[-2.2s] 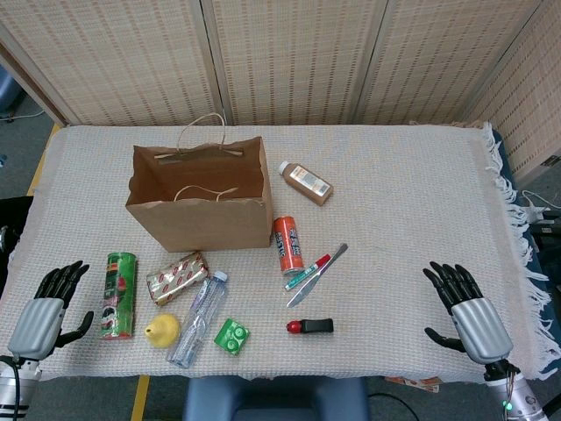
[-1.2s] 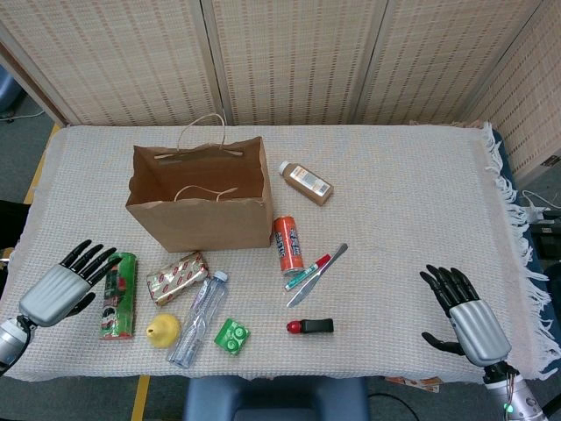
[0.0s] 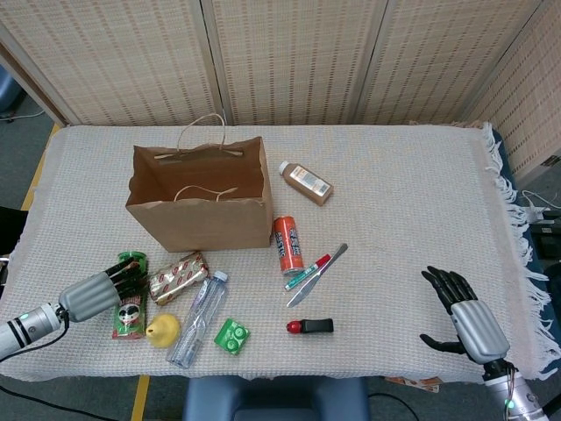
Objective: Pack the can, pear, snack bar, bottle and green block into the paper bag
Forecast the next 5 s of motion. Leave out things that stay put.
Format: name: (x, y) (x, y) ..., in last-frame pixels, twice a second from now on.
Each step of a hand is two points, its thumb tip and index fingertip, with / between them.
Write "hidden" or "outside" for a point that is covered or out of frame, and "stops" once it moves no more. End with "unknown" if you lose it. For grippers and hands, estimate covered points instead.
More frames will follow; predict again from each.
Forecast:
green can with red end: (131, 295) (130, 299) (132, 302) (82, 230) (88, 177) (121, 143) (190, 160) (206, 168) (198, 189) (199, 207) (194, 207)
left robot hand: (124, 298)/(147, 286) (128, 303)/(152, 293) (130, 307)/(149, 299) (80, 247)/(90, 213) (98, 194)/(93, 158) (142, 158)/(126, 127) (202, 178)/(190, 143) (207, 188)/(195, 136) (197, 189)/(185, 137) (163, 187)/(160, 154) (113, 226)/(123, 209)

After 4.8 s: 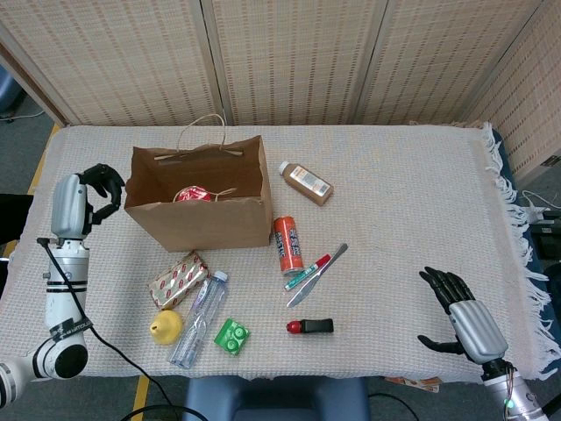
yellow pear: (166, 327) (166, 327) (166, 327) (166, 327) (166, 328) (163, 320) (158, 306) (112, 240) (101, 177) (190, 176) (211, 185)
foil-wrapped snack bar: (178, 280) (178, 280) (178, 280) (178, 280) (178, 280) (176, 278) (171, 280) (167, 282) stops
left robot hand: (117, 188)/(124, 183) (108, 283)/(122, 248) (119, 337)/(140, 292) (150, 342)/(174, 301) (166, 347)/(193, 307) (166, 337)/(190, 300) (163, 322)/(179, 292) (127, 249)/(127, 218) (119, 184)/(109, 148) (203, 187)/(205, 151) (220, 199)/(225, 153)

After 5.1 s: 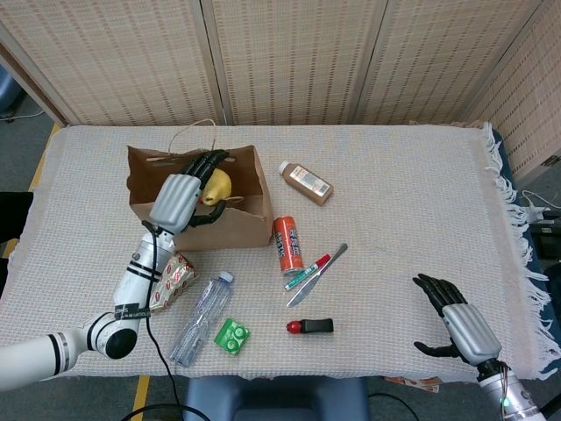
yellow pear: (215, 187) (222, 205) stops
foil-wrapped snack bar: (167, 282) (167, 282) (167, 282) (167, 282) (167, 282) (167, 282) (167, 282) (169, 281) (168, 279) (144, 272) (87, 231)
left robot hand: (224, 202)/(229, 153) (209, 197)/(209, 146) (129, 228)/(128, 183) (114, 294)/(119, 246) (137, 321)/(148, 276) (156, 316)/(165, 273) (166, 314)/(175, 272) (162, 305)/(173, 265) (159, 301)/(172, 264) (142, 287)/(142, 257) (90, 244)/(77, 216)

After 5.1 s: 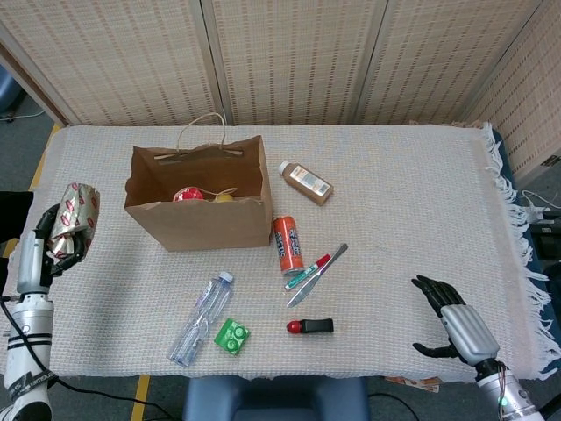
yellow pear: (222, 206) (222, 206) (222, 207) (216, 207) (208, 205) stops
foil-wrapped snack bar: (75, 221) (142, 176) (202, 175) (224, 193) (231, 206) stops
clear plastic bottle: (200, 320) (200, 320) (200, 320) (200, 320) (200, 320) (200, 320) (200, 320) (200, 320) (200, 320) (209, 323) (211, 318)
left robot hand: (78, 234)/(63, 206) (139, 196)/(136, 158) (183, 201)/(198, 156) (188, 203)/(201, 153) (168, 205)/(169, 154) (109, 272)/(115, 227) (118, 328)/(149, 294) (173, 339)/(199, 332) (184, 338)/(211, 331) (200, 344)/(228, 346) (209, 336)/(238, 336)
right robot hand: (414, 345)/(412, 281) (413, 345)/(411, 281) (413, 346)/(411, 281) (414, 347)/(411, 282) (414, 347)/(411, 282) (412, 347)/(410, 283) (410, 348)/(407, 284) (409, 349)/(407, 284) (403, 339)/(407, 273) stops

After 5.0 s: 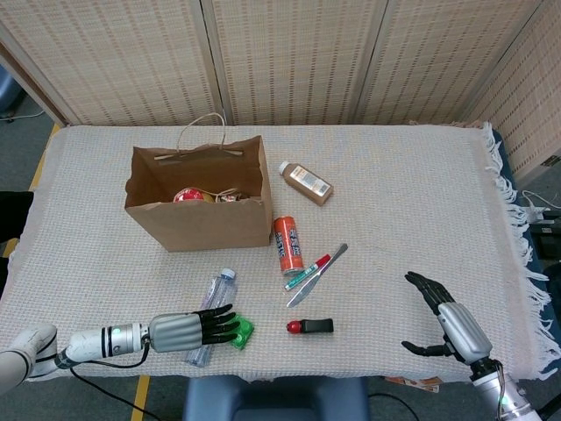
clear plastic bottle: (211, 318) (207, 309) (198, 308) (159, 289) (98, 254) (83, 201) (114, 178) (188, 190) (225, 194) (242, 187) (243, 187)
green toy block: (237, 332) (246, 323) (256, 300) (259, 288) stops
left robot hand: (209, 336)/(238, 336) (205, 322)/(234, 316) (195, 319)/(219, 312) (155, 301)/(176, 288) (94, 269)/(114, 244) (87, 220)/(90, 179) (140, 182)/(133, 150) (206, 200)/(206, 165) (216, 207)/(215, 167) (167, 204)/(172, 183) (126, 247)/(134, 248)

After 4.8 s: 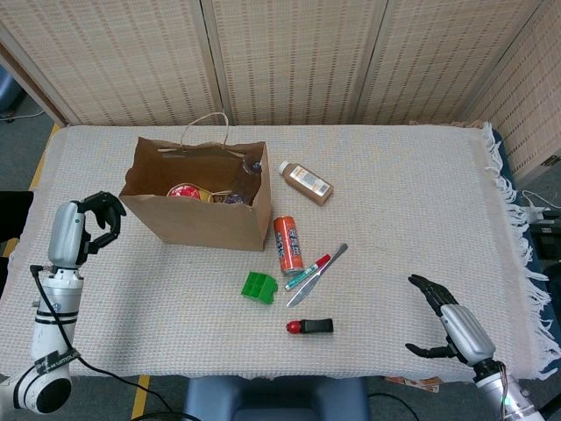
green toy block: (259, 288) (259, 288) (259, 288) (260, 288) (261, 287) (261, 286) (253, 280) (181, 268) (87, 208) (138, 175) (220, 190)
left robot hand: (115, 211)/(124, 213) (149, 291)/(161, 284) (207, 320)/(239, 292) (238, 316)/(273, 291) (249, 307)/(281, 282) (259, 302)/(288, 279) (253, 295)/(271, 278) (184, 283)/(196, 266) (97, 218)/(98, 197) (149, 186)/(150, 163) (229, 202)/(232, 170)

